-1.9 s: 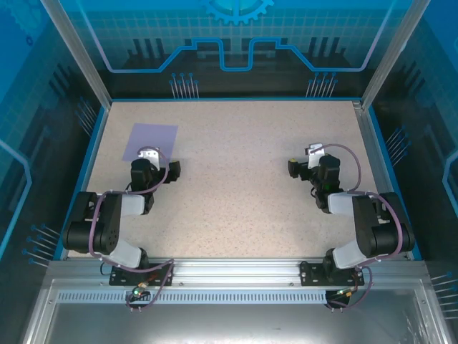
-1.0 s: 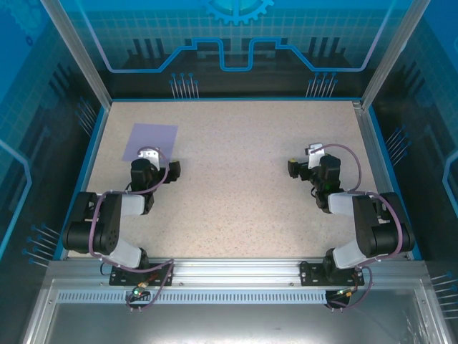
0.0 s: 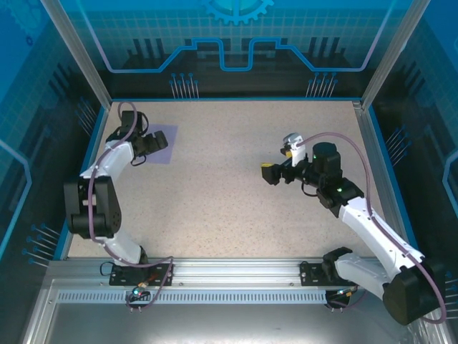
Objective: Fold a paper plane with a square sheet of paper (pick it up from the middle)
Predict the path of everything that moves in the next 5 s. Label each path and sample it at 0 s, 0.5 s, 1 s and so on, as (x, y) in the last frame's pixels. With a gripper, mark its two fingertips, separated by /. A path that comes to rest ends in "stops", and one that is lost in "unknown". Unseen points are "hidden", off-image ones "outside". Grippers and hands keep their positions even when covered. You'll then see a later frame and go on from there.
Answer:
purple square paper sheet: (151, 143) (151, 143) (151, 143) (155, 146) (162, 152) (172, 161) (187, 169) (197, 175) (202, 178) (215, 187) (228, 195)
robot's left gripper: (138, 152)/(161, 143) (141, 152)/(162, 143) (143, 155)/(164, 148) (146, 158)/(167, 152) (158, 166)/(180, 162) (167, 177)/(190, 173) (181, 186)/(205, 183) (190, 189)/(213, 187) (182, 179)/(205, 175) (195, 187)/(218, 185) (218, 203)/(242, 198)
robot's right gripper: (262, 165)/(281, 151) (245, 170)/(262, 157) (239, 165)/(257, 153) (237, 163)/(254, 151) (238, 162)/(256, 151) (242, 159)/(260, 148) (246, 165)/(264, 154) (253, 178)/(270, 167) (252, 180)/(269, 171) (251, 184)/(268, 176) (254, 190)/(272, 184)

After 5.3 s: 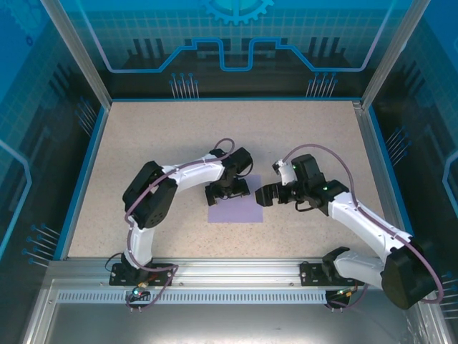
purple square paper sheet: (235, 199) (235, 199) (235, 199) (235, 199) (235, 199) (236, 198) (236, 196) (236, 196) (236, 196) (234, 194) (230, 190)
robot's left gripper: (216, 203)/(240, 197) (191, 187)/(215, 185) (182, 196)/(205, 194) (177, 206)/(200, 201) (178, 205)/(201, 201) (178, 206)/(201, 202) (179, 208)/(202, 203) (179, 209)/(202, 204) (180, 209)/(203, 205) stops
robot's right gripper: (256, 196)/(275, 191) (244, 204)/(267, 200) (225, 197)/(250, 195) (222, 198)/(246, 197) (223, 201)/(247, 200) (225, 199)/(245, 199) (225, 198)/(244, 197) (220, 192)/(244, 192) (225, 196)/(248, 197) (226, 195)/(245, 197) (228, 195)/(240, 195)

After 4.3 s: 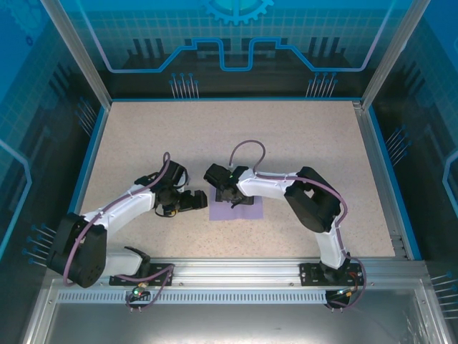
purple square paper sheet: (236, 196) (232, 191) (227, 187) (223, 183) (230, 191) (240, 199) (243, 201) (243, 201) stops
robot's left gripper: (181, 210)/(203, 205) (181, 211)/(204, 207) (181, 211)/(204, 207) (178, 199)/(200, 194) (194, 195)/(213, 188) (212, 198)/(232, 193) (225, 200)/(238, 197) (232, 205)/(241, 204) (234, 210)/(242, 209) stops
robot's right gripper: (226, 196)/(246, 197) (227, 194)/(242, 195) (230, 194)/(237, 194) (217, 183)/(222, 183) (233, 192)/(236, 193) (243, 200)/(247, 202) (245, 201)/(250, 203) (245, 200)/(250, 203) (246, 199)/(252, 202) (250, 194)/(260, 197) (251, 196)/(260, 198)

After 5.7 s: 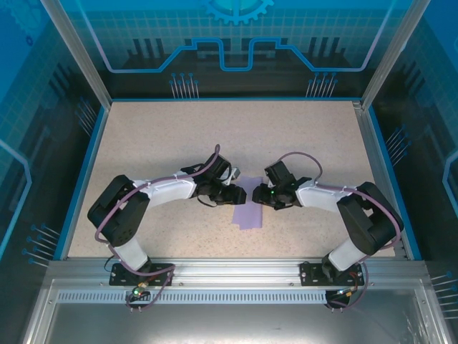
robot's left gripper: (235, 202)/(244, 202) (233, 205)/(243, 205) (229, 205)/(239, 205) (224, 203)/(235, 203) (223, 204)/(234, 204) (223, 204)/(234, 204) (223, 204)/(234, 204) (224, 204)/(234, 204) (231, 204)/(240, 204) (240, 204)/(242, 204) (239, 206)/(240, 206)

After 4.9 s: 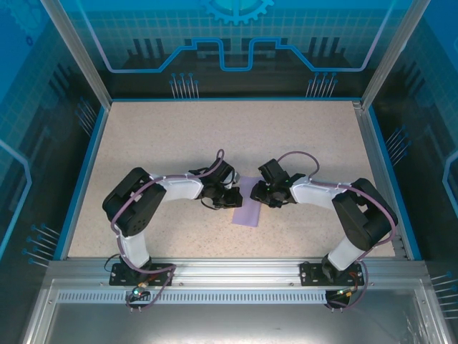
robot's right gripper: (254, 196)/(262, 200) (253, 195)/(262, 200) (256, 193)/(263, 196) (253, 195)/(256, 197) (257, 198)/(259, 200) (258, 199)/(260, 200) (256, 195)/(257, 196) (265, 192)/(267, 193) (260, 186)/(262, 187) (260, 189)/(262, 189) (271, 185)/(272, 186)

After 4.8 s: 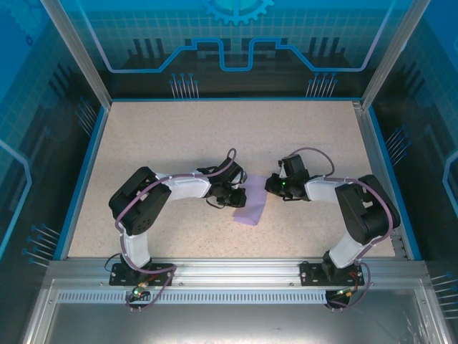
robot's right gripper: (267, 186)/(269, 187) (266, 183)/(267, 183) (264, 183)/(265, 183) (269, 180)/(270, 180) (269, 176)/(270, 177) (256, 199)/(258, 200) (258, 204)/(260, 204) (263, 206)/(264, 207) (256, 209)/(257, 210) (261, 216)/(262, 217) (250, 211)/(252, 211)

